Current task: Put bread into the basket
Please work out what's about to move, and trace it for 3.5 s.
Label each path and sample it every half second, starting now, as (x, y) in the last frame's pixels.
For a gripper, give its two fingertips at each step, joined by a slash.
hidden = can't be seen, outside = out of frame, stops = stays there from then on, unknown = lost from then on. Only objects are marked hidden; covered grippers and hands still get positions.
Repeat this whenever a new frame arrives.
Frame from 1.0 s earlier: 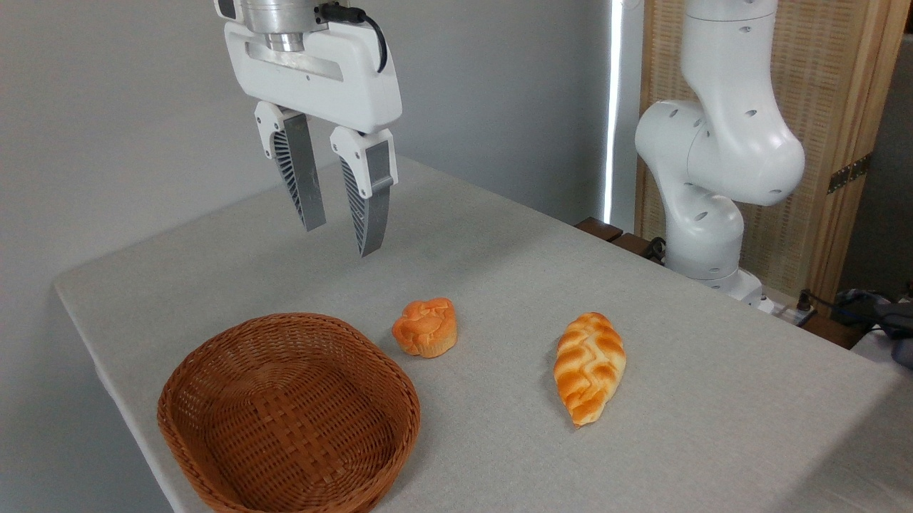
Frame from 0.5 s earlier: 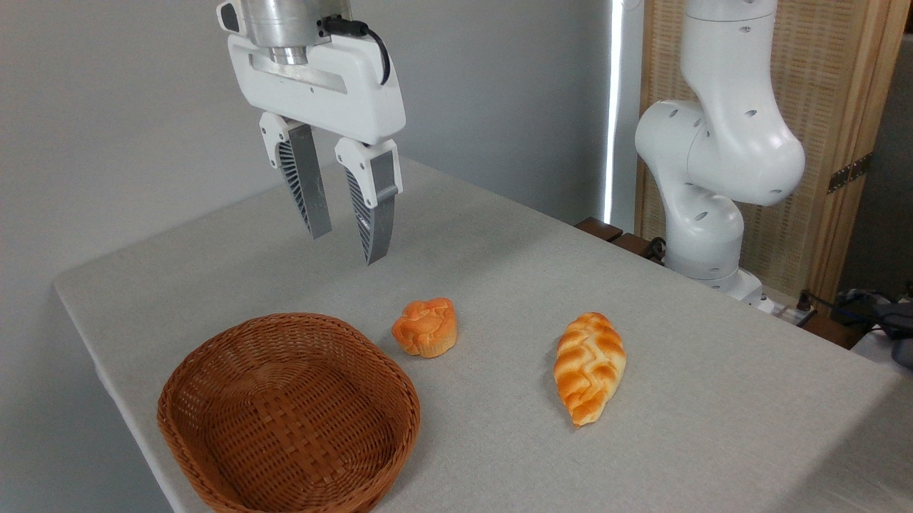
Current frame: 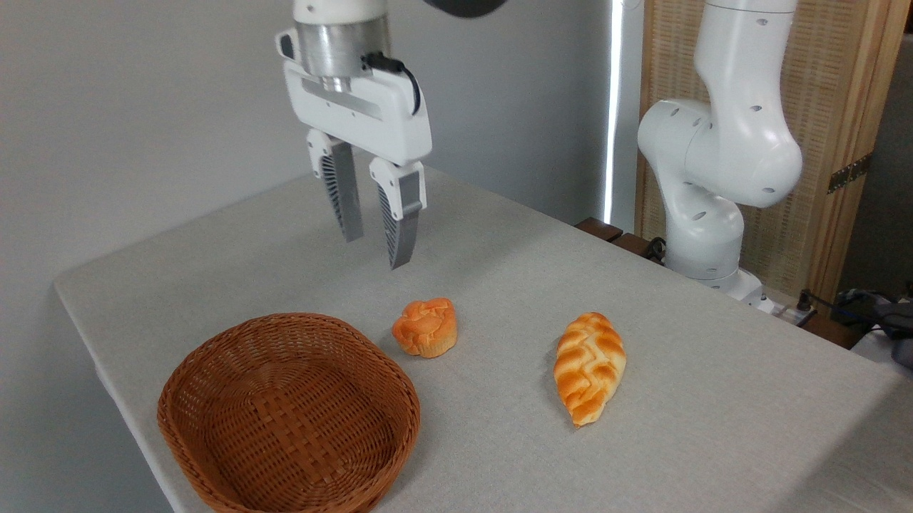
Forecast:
small round orange bread roll: (425, 328) (425, 328) (425, 328) (427, 329) (428, 331) (405, 266) (271, 322) (264, 363)
white robot gripper with gray fingers: (354, 239)/(399, 266) (399, 289)/(437, 318) (410, 311)/(442, 332) (421, 316)/(442, 338) (424, 319)/(442, 336) (401, 255)/(417, 266) (268, 308)/(285, 323) (258, 351)/(278, 368)

